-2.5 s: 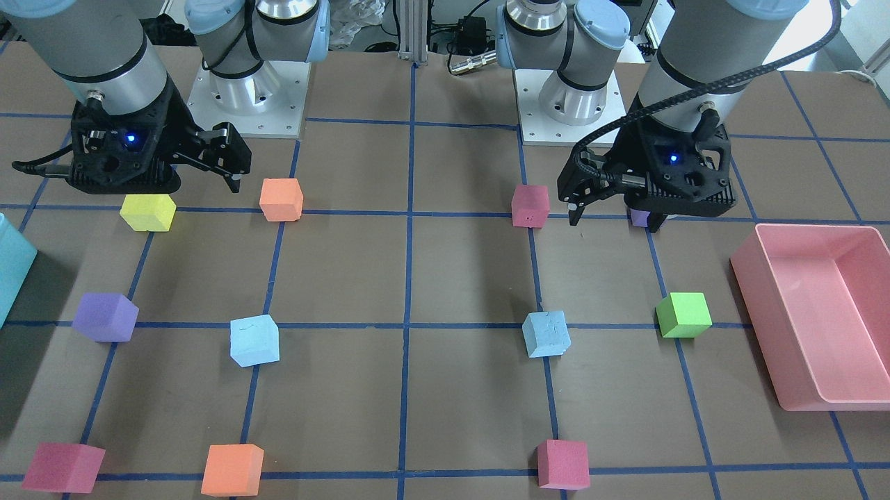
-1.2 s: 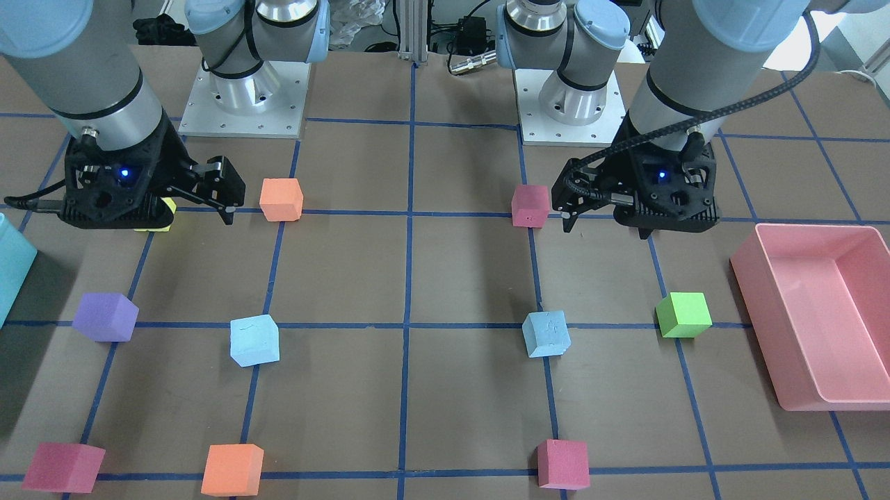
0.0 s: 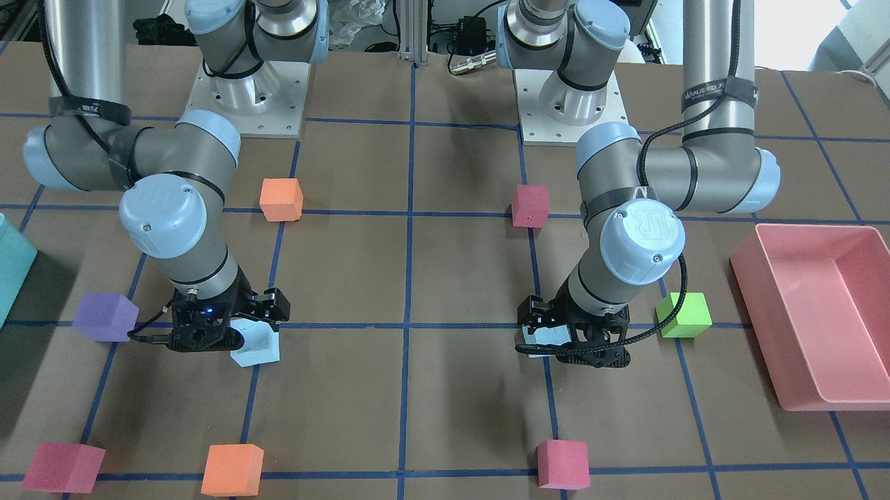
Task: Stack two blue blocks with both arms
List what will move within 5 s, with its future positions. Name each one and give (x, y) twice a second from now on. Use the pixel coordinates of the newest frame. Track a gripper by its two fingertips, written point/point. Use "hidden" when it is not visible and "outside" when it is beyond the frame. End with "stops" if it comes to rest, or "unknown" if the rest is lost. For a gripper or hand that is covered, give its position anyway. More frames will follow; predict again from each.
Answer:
light blue block: (254, 340) (254, 340) (255, 340) (257, 339) (290, 311) (368, 247) (388, 238) (406, 231) stops
light blue block: (547, 333) (547, 333) (547, 333) (547, 333) (547, 336) (548, 341) (549, 330) (551, 317) (550, 298) (516, 274) (470, 248)
robot's left gripper: (585, 335)/(532, 330) (575, 342)/(525, 339) (571, 337)/(523, 336) (560, 340)/(532, 340) (562, 346)/(532, 346) (562, 351)/(533, 352) (569, 348)/(538, 348) (566, 320)/(534, 320) (566, 298)/(533, 298) (554, 282)/(522, 282) (489, 252)/(458, 251)
robot's right gripper: (275, 327)/(220, 329) (287, 327)/(234, 332) (283, 334)/(230, 338) (276, 341)/(238, 344) (295, 326)/(261, 324) (383, 249)/(352, 245) (408, 228)/(379, 225) (422, 232)/(394, 229) (427, 235)/(387, 231) (419, 239)/(371, 234) (356, 238)/(300, 236)

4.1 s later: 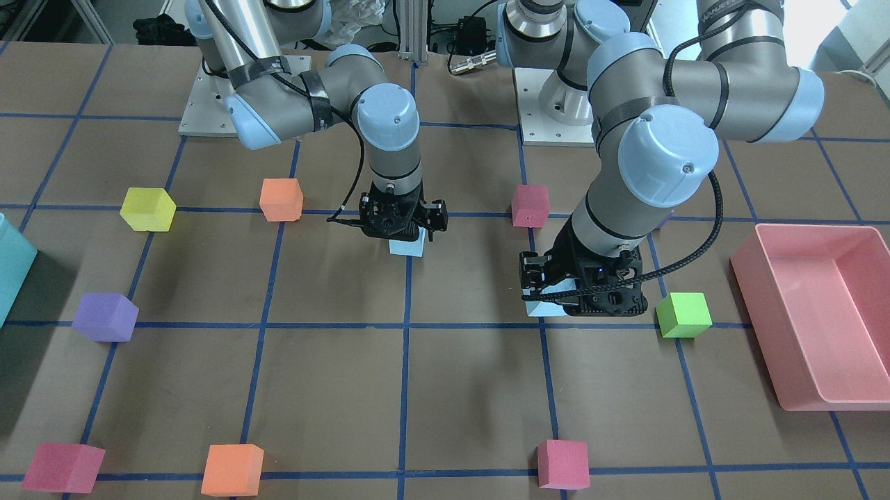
light blue block: (549, 293) (503, 267) (459, 242) (438, 232) (416, 222) (407, 218) stops
robot's left gripper: (565, 295)/(533, 295) (539, 274)/(507, 274) (473, 245)/(443, 245) (432, 236)/(403, 236) (416, 229)/(388, 227) (419, 225)/(392, 223) (421, 225)/(391, 224) (427, 219)/(377, 218) (459, 216)/(403, 211) (602, 198)/(536, 188) (661, 181)/(591, 175)
robot's right gripper: (429, 236)/(385, 232) (406, 239)/(355, 235) (332, 236)/(274, 234) (281, 226)/(217, 223) (243, 217)/(174, 210) (238, 206)/(168, 197) (239, 195)/(168, 190) (242, 187)/(171, 182) stops

